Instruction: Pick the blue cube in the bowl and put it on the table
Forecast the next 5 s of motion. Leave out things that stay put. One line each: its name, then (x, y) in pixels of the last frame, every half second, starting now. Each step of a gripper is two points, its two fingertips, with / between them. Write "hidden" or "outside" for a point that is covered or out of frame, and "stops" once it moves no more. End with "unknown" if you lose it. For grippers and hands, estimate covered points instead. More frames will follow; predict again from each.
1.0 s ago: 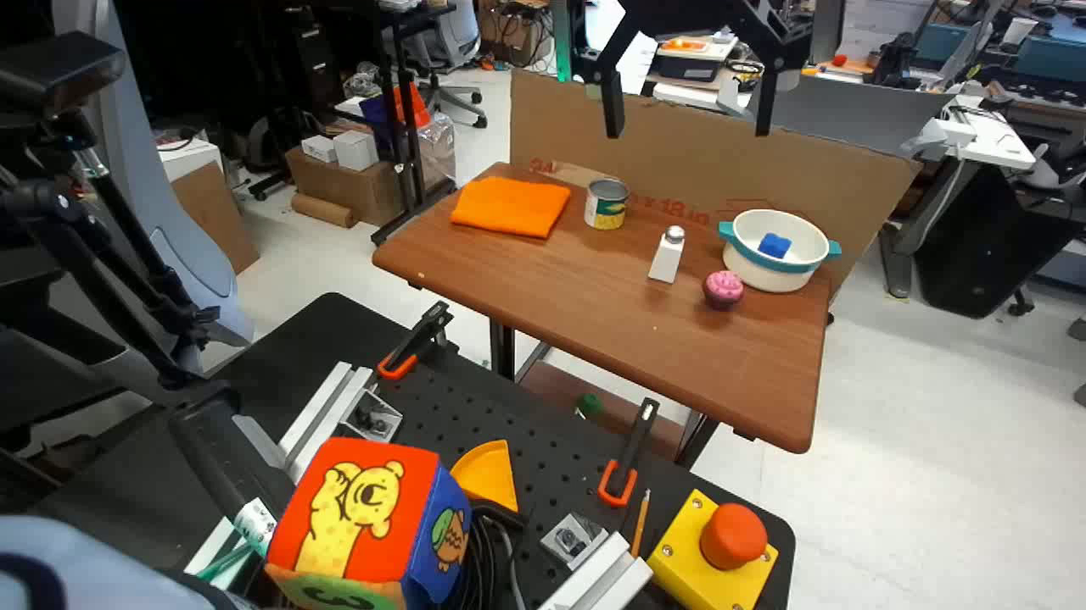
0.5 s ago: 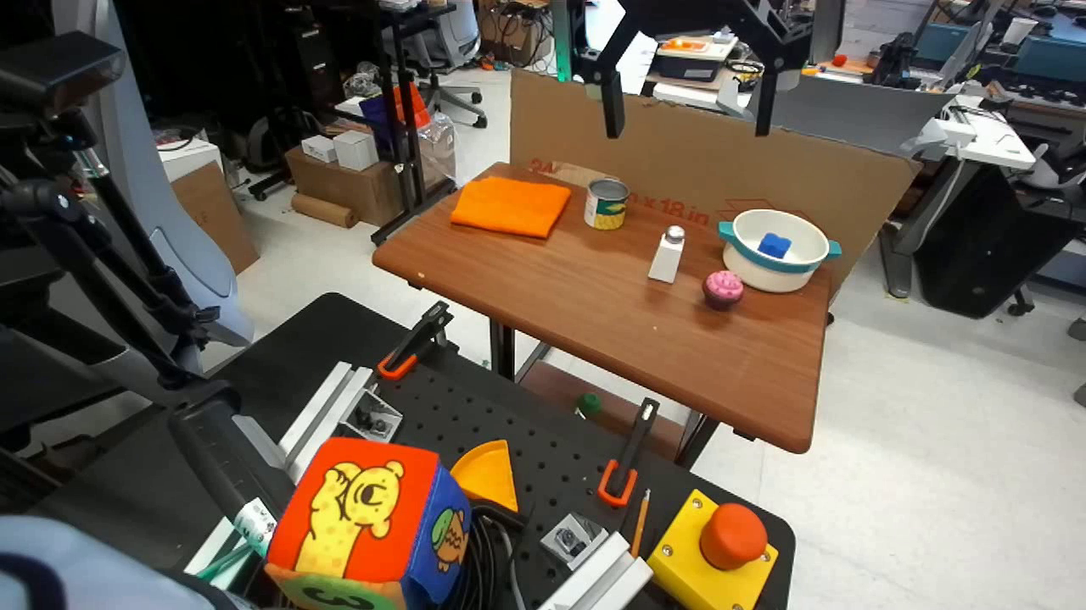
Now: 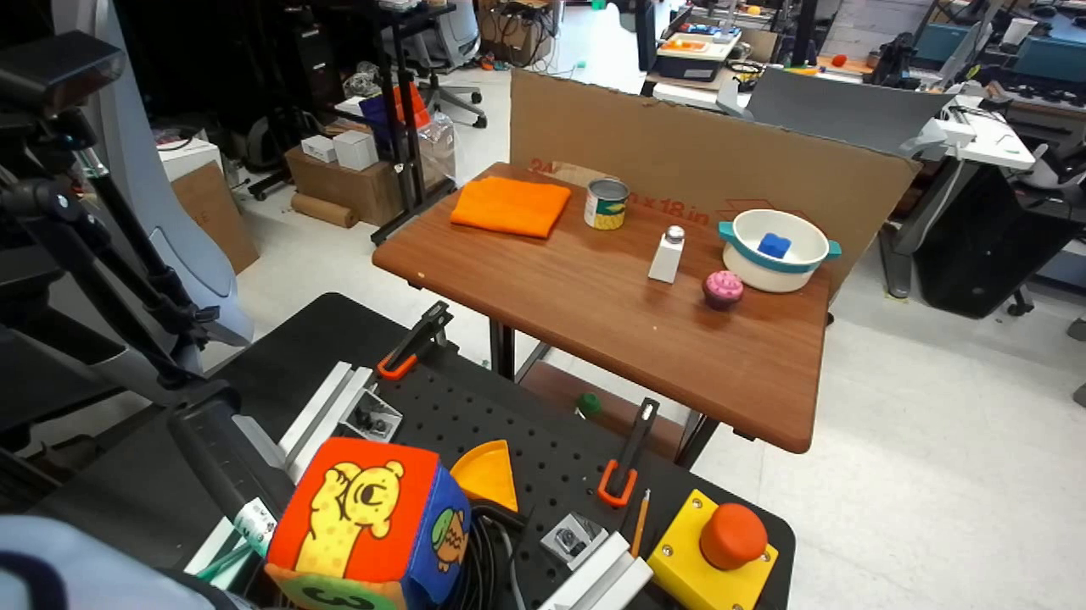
blue cube: (774, 247) (774, 247) (774, 247) (774, 247) (774, 247) (774, 247) (774, 247) (774, 247) (774, 247) (776, 243) (766, 217)
gripper: (791, 64)/(653, 68) (882, 12)/(756, 9) (898, 71)/(797, 57) (892, 153)/(806, 133) (849, 203)/(774, 182) (837, 217)/(767, 195) (824, 231)/(758, 209) (811, 242)/(747, 222) (802, 255)/(747, 239) (786, 255)/(759, 248) (786, 214)/(756, 211)

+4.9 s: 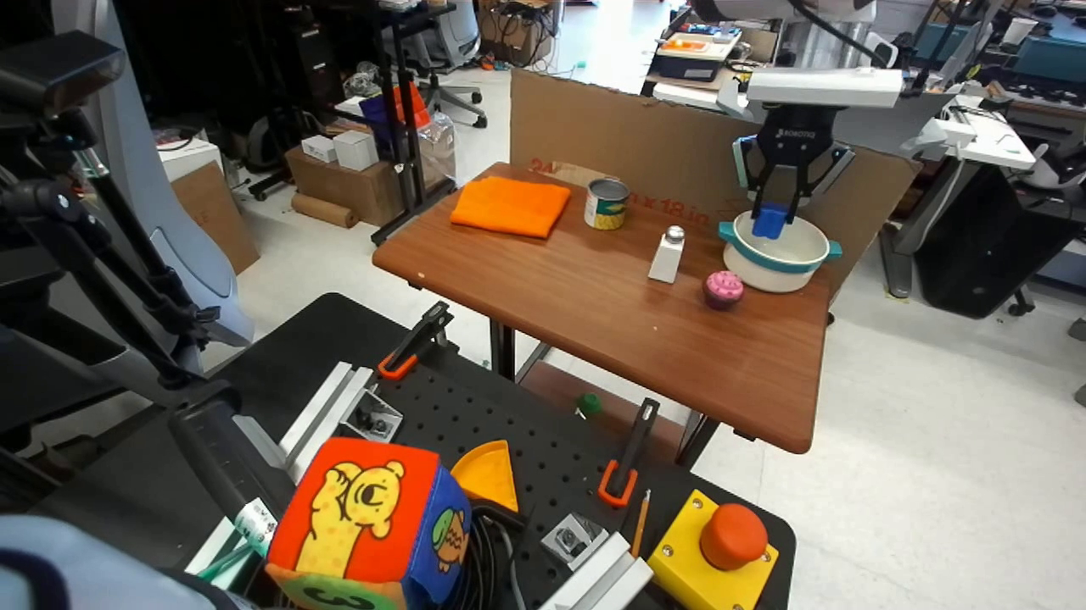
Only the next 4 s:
blue cube: (769, 222) (750, 181) (688, 188) (606, 273) (570, 295) (556, 276) (568, 270) (578, 284) (574, 286)
gripper: (784, 221)/(754, 217) (793, 171)/(758, 171) (703, 182)/(672, 182) (621, 275)/(590, 273) (563, 304)/(532, 300) (557, 278)/(527, 273) (585, 274)/(557, 268) (603, 280)/(560, 270) (608, 245)/(541, 229)

